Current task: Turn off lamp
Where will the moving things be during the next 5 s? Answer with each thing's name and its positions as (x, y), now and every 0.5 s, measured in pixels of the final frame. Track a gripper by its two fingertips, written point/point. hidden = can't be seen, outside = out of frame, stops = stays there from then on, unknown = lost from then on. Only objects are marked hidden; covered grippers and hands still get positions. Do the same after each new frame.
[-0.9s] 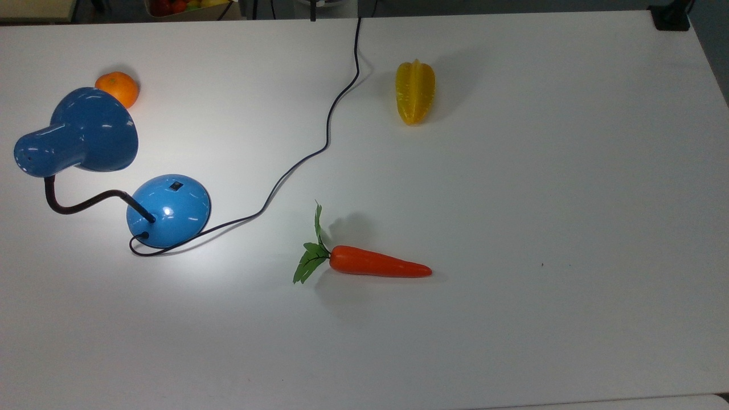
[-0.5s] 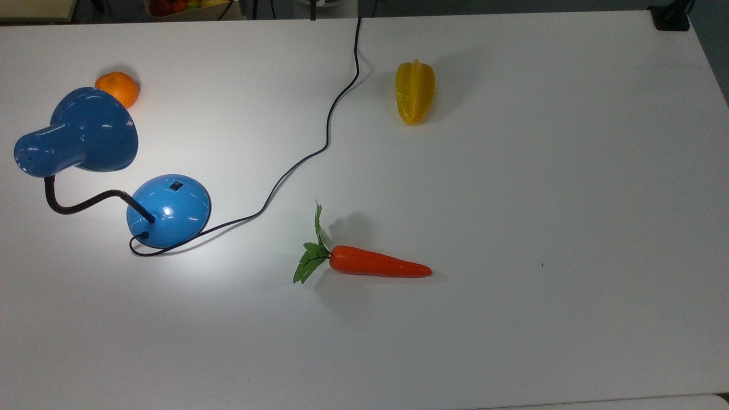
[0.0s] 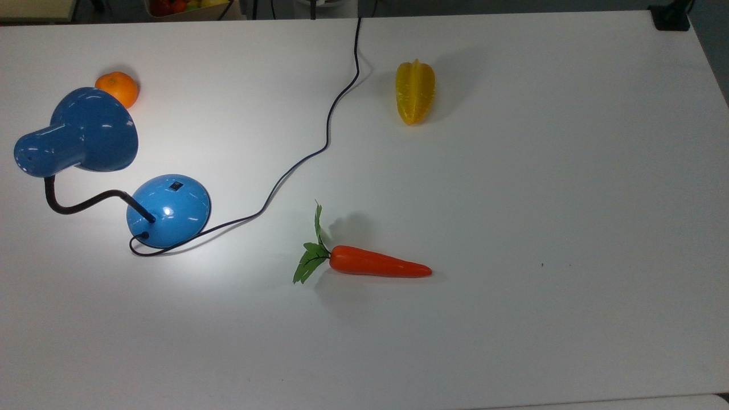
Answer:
gripper: (246, 11)/(309, 14) (258, 16)/(298, 19) (275, 19)/(276, 19) (261, 27)/(262, 27) (247, 82)/(247, 82) (225, 128)/(226, 128) (200, 160)/(200, 160) (184, 178)/(184, 178) (184, 183)/(185, 184) stops

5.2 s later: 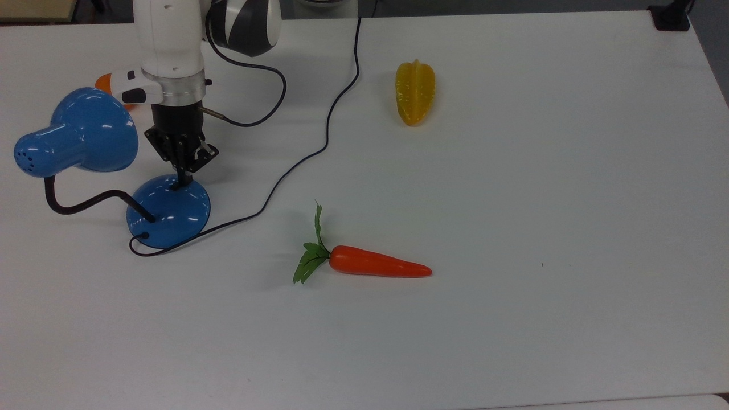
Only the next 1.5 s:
gripper: (185, 184)/(186, 184) (220, 165)/(221, 165) (268, 103)/(268, 103) (280, 41)/(281, 41)

